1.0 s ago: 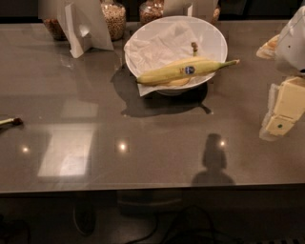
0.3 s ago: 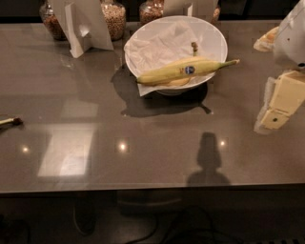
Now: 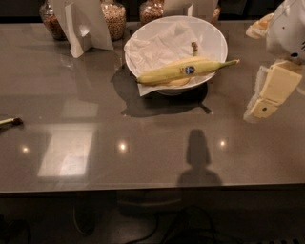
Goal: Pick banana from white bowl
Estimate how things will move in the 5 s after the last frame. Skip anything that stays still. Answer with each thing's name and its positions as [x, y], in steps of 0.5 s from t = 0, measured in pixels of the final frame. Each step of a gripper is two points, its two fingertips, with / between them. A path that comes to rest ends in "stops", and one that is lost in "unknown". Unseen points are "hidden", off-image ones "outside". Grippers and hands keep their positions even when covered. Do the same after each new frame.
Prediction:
robot gripper: [249, 120]/[247, 33] [228, 105]/[232, 19] [213, 93]/[217, 20] [200, 83]/[203, 28] [188, 72]/[190, 36] [184, 75]/[184, 43] [181, 80]/[181, 48] [181, 79]/[180, 52] [183, 81]/[181, 55] [184, 80]/[183, 60] [184, 79]/[183, 61]

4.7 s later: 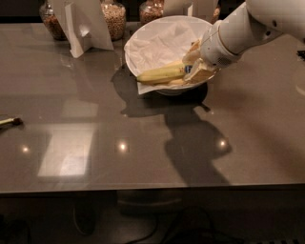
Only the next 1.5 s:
yellow banana with blue sticker: [183, 71] [181, 69] [179, 68] [178, 67]

